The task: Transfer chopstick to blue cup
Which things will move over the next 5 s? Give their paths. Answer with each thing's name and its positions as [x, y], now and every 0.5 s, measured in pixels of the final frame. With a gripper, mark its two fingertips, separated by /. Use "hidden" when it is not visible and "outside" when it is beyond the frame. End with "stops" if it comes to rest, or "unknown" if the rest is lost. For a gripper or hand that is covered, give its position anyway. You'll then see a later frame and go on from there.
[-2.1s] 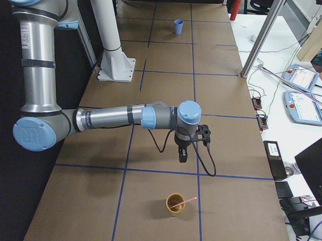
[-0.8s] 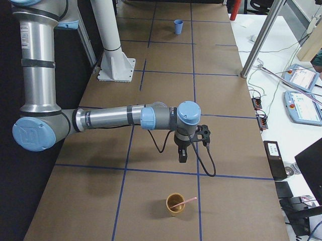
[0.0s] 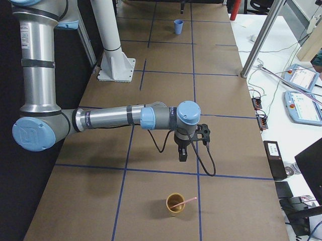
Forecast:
blue cup: [178, 27] [178, 27] [182, 29] [187, 32] [189, 38] [187, 50] [185, 62] [184, 67] stops
robot's left gripper: [182, 10]/[181, 14] [180, 16]/[179, 21] [180, 22]/[179, 26] [185, 27]/[185, 28] [189, 37]/[189, 37] [188, 54]/[188, 54] [188, 61]/[187, 61] [186, 65]/[186, 65] [185, 65]/[185, 65] [186, 64]/[185, 65] [190, 49]/[188, 55]
robot's right gripper: [180, 141]/[181, 158] [180, 140]/[181, 157] [180, 138]/[181, 155] [180, 137]/[182, 154] [180, 137]/[182, 154] [180, 136]/[182, 153] [181, 134]/[183, 151] [181, 133]/[183, 150] [181, 133]/[183, 150] [181, 132]/[183, 149] [178, 135]/[180, 153]

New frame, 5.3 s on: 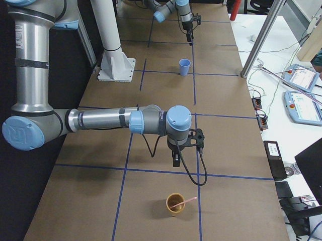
pink chopstick: [183, 203] [183, 203] [183, 203] [183, 203] [183, 203] [184, 201] [189, 191] [200, 172] [207, 130] [207, 87] [199, 53]
robot's right gripper: [176, 144]/[176, 162] [177, 173]/[177, 193] [191, 186]/[191, 206] [190, 191]/[190, 210] [187, 196]/[186, 207] [190, 198]/[190, 200] [194, 193]/[194, 196] [203, 177]/[203, 179] [211, 116]/[212, 118] [209, 68]/[210, 69] [199, 45]/[200, 46]

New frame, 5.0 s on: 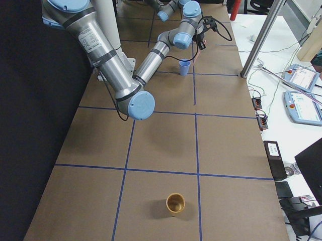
pink chopstick: [199, 53] [193, 51] [189, 52] [190, 59] [190, 63] hidden [190, 63] stops
robot's left gripper: [195, 36]/[195, 42] [195, 36]/[195, 42] [195, 36]/[195, 42] [195, 36]/[195, 42] [195, 35]/[195, 41] [194, 29]/[193, 35] [196, 10]/[193, 15] outside outside outside outside
robot's right gripper: [200, 46]/[200, 46] [194, 43]/[194, 43] [190, 47]/[190, 48] [189, 52]/[190, 55] [188, 50]/[192, 59] [198, 72]/[204, 83] [198, 111]/[204, 126] [191, 143]/[197, 160] [187, 149]/[191, 167] [183, 150]/[188, 167] [180, 150]/[185, 167]

